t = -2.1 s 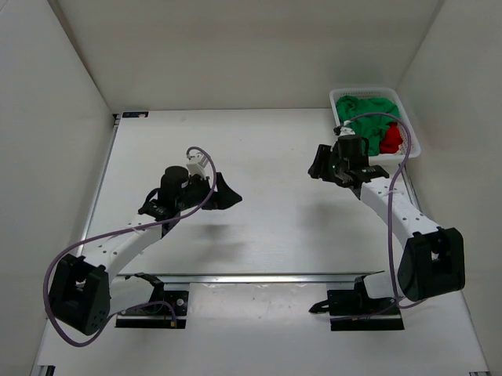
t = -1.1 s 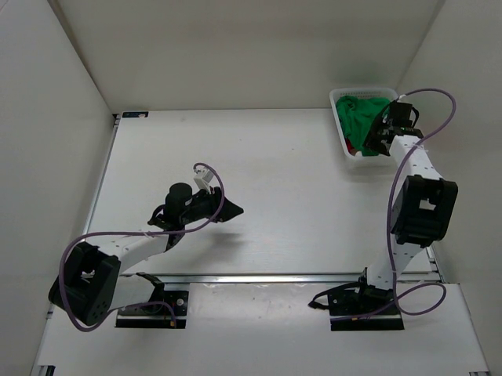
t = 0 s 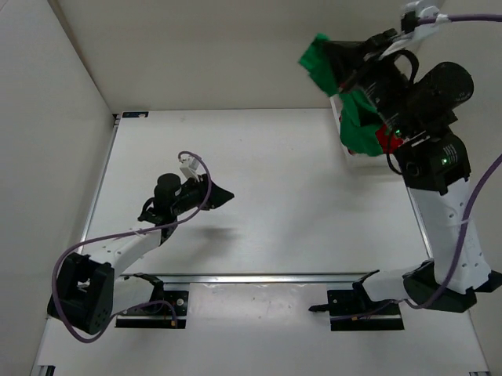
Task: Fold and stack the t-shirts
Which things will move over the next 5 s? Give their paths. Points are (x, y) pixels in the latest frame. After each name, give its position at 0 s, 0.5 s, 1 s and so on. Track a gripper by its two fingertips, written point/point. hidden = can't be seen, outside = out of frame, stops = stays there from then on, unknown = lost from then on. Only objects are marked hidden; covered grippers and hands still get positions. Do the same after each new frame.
green t-shirt: (351, 103) (284, 180) (248, 213) (251, 200) (258, 183) (254, 183) (212, 163) (223, 176) (259, 184) stops
robot's left gripper: (228, 194)/(233, 194) (197, 187)/(201, 186) (196, 200)/(202, 198) (203, 233)/(221, 233) (202, 223)/(216, 220) (210, 208)/(210, 208) (156, 81)/(156, 81) (215, 58)/(215, 58) (222, 169)/(236, 166) (196, 204)/(208, 200) (202, 174)/(207, 172)
robot's right gripper: (325, 41)/(328, 40) (262, 102)/(263, 101) (240, 116)/(242, 117) (283, 86)/(285, 86) (285, 128)/(287, 128) (287, 143)/(288, 143) (232, 156)/(234, 155) (311, 195)/(312, 196) (302, 205)/(312, 208) (312, 207)/(314, 208) (309, 210)/(315, 212)

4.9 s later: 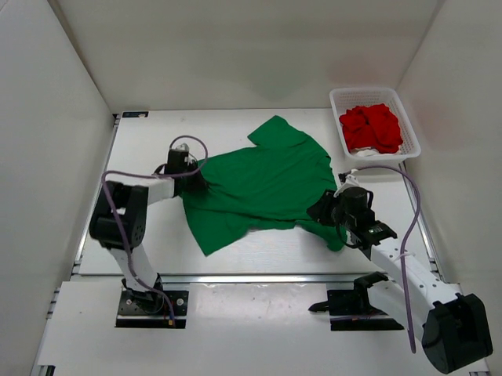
green t-shirt: (260, 186) (256, 178) (253, 172) (253, 172) (253, 172) (253, 172) (255, 172) (258, 173) (256, 174) (252, 171) (250, 173)
robot's left gripper: (202, 186)/(206, 184) (199, 157)/(209, 151) (183, 198)/(192, 192) (152, 214)/(160, 204) (163, 208)/(166, 203) (170, 196)/(170, 196) (174, 185)/(174, 185) (168, 173)/(168, 173) (172, 161)/(172, 161) (162, 156)/(162, 156) (157, 153)/(157, 153)
robot's right gripper: (308, 210)/(313, 211) (309, 215)/(317, 217) (300, 229)/(307, 229) (304, 229)/(313, 229) (298, 230)/(307, 230) (292, 234)/(303, 231) (304, 240)/(307, 239) (317, 238)/(327, 239) (306, 225)/(320, 229) (295, 195)/(297, 195) (307, 200)/(309, 201)

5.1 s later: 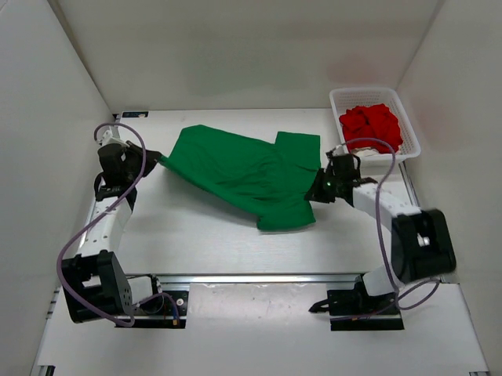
green t-shirt: (249, 174) (248, 173) (251, 178) (250, 174) (244, 166) (245, 168) (250, 172) (253, 177) (253, 183) (252, 189) (252, 182)
robot's left gripper: (158, 153)/(158, 153) (161, 150)/(161, 150) (161, 147)/(161, 147) (165, 170)/(165, 170) (165, 181)/(165, 181) (170, 184)/(170, 184) (172, 186)/(172, 186) (168, 193)/(168, 193) (164, 210)/(164, 210) (163, 205)/(163, 205) (168, 197)/(168, 197)
robot's right gripper: (305, 196)/(307, 197) (293, 185)/(295, 185) (305, 203)/(307, 204) (294, 169)/(296, 170) (307, 190)/(318, 193) (315, 197)/(324, 201) (320, 203)/(321, 204) (323, 239)/(325, 240) (329, 254)/(330, 255) (322, 234)/(324, 235) (321, 190)/(323, 191)

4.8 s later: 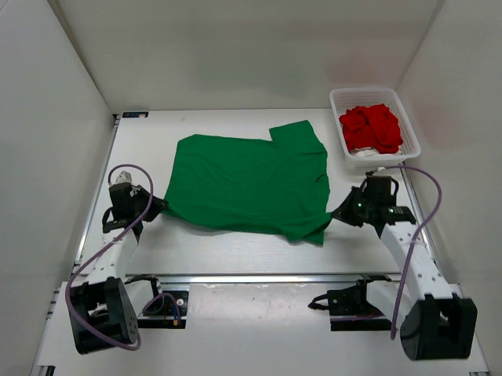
green t-shirt: (253, 184) (252, 178) (251, 175) (251, 172) (251, 171) (251, 171) (251, 171) (252, 171) (251, 178) (252, 188) (253, 189)
robot's left gripper: (165, 202)/(165, 202) (169, 186)/(169, 186) (165, 185)/(165, 185) (167, 179)/(167, 179) (159, 181)/(161, 179) (169, 208)/(171, 204) (172, 204)/(173, 202) (174, 201)/(174, 201) (169, 200)/(169, 200) (165, 218)/(165, 218) (168, 215)/(171, 212)
robot's right gripper: (332, 214)/(333, 215) (318, 180)/(319, 181) (328, 175)/(329, 176) (330, 170)/(331, 171) (319, 169)/(323, 171) (302, 217)/(307, 217) (308, 217)/(316, 218) (321, 212)/(325, 213) (332, 215)/(334, 216) (333, 230)/(335, 231) (328, 218)/(330, 219)

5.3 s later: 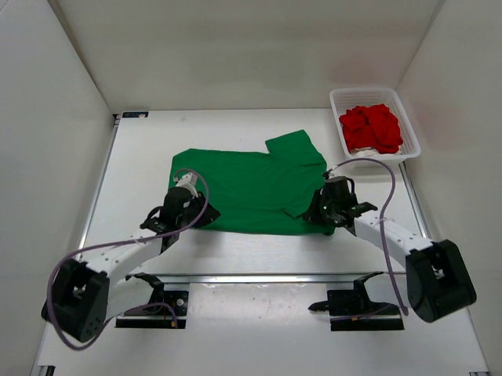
green t-shirt: (253, 189) (253, 189) (253, 189) (253, 189) (253, 189) (253, 189) (253, 189) (253, 189) (253, 189) (253, 189) (250, 199)
robot's left gripper: (216, 213)/(218, 213) (218, 215)/(220, 214) (213, 219)/(215, 219) (223, 218)/(225, 217) (231, 220)/(233, 219) (231, 221)/(232, 221) (231, 222)/(233, 222) (231, 222)/(233, 222) (231, 221)/(233, 221) (237, 222)/(239, 221) (237, 245)/(239, 245)
robot's right gripper: (303, 217)/(305, 217) (306, 215)/(307, 216) (298, 197)/(300, 198) (296, 190)/(298, 190) (285, 196)/(287, 196) (284, 196)/(289, 196) (283, 195)/(286, 195) (283, 191)/(285, 191) (278, 191)/(286, 191) (297, 222)/(299, 222) (298, 236)/(300, 236)

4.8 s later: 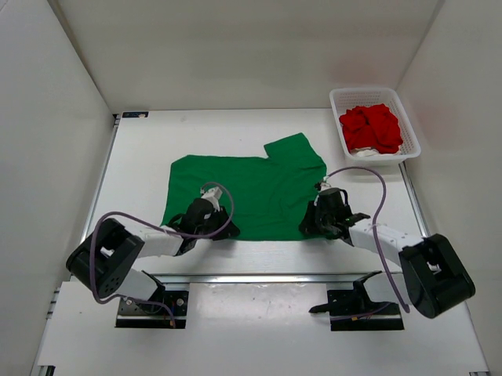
green t-shirt: (251, 194) (247, 207) stops
robot's left gripper: (237, 232)/(239, 231) (218, 211)/(222, 209) (163, 181)/(170, 174) (160, 181)/(167, 175) (160, 158)/(165, 153) (158, 175)/(164, 170) (158, 175)/(165, 171) (162, 172)/(163, 172) (169, 154)/(169, 154) (166, 155)/(169, 153) (157, 174)/(165, 170)
robot's right gripper: (300, 228)/(302, 228) (297, 229)/(303, 229) (283, 231)/(288, 230) (282, 233)/(287, 233) (280, 231)/(284, 231) (278, 228)/(282, 228) (278, 226)/(281, 226) (274, 213)/(278, 212) (295, 163)/(301, 165) (292, 145)/(301, 146) (287, 144)/(298, 145)

